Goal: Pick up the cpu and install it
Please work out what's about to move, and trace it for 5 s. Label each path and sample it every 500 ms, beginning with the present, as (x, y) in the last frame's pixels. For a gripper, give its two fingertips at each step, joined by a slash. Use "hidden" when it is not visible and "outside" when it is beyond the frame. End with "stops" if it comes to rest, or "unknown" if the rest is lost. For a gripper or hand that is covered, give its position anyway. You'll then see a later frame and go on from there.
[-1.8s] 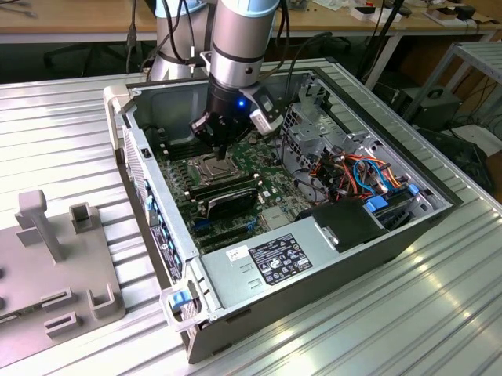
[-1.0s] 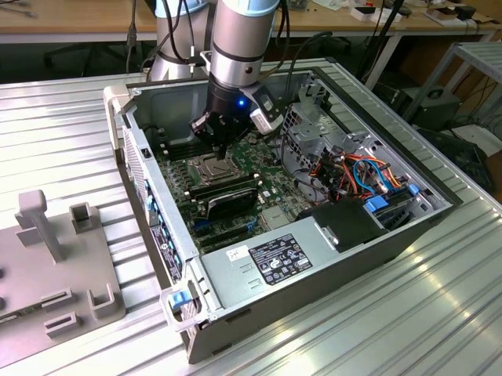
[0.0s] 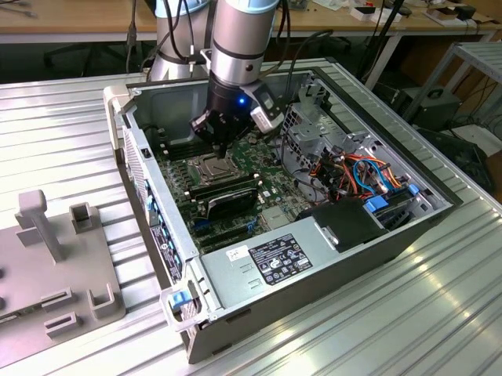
gripper: (220, 155)/(220, 155) (224, 160)/(224, 160) (228, 164)/(228, 164) (228, 163)/(228, 163) (229, 161)/(229, 161) (226, 162)/(226, 162) (226, 163)/(225, 163) (224, 164)/(223, 164) (220, 165)/(219, 165) stops

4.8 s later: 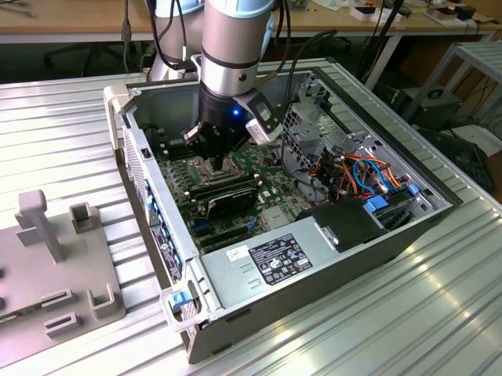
gripper: (217, 166)/(216, 166) (216, 166)/(216, 166) (216, 167)/(216, 167) (216, 170)/(215, 170) (215, 174)/(214, 174) (214, 176)/(214, 176) (212, 177)/(212, 177) (210, 178)/(209, 178) stops

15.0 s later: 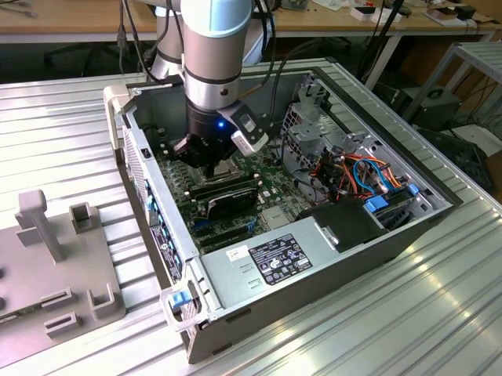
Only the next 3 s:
gripper: (210, 174)/(210, 174) (221, 171)/(220, 171) (223, 169)/(222, 169) (219, 164)/(219, 164) stops

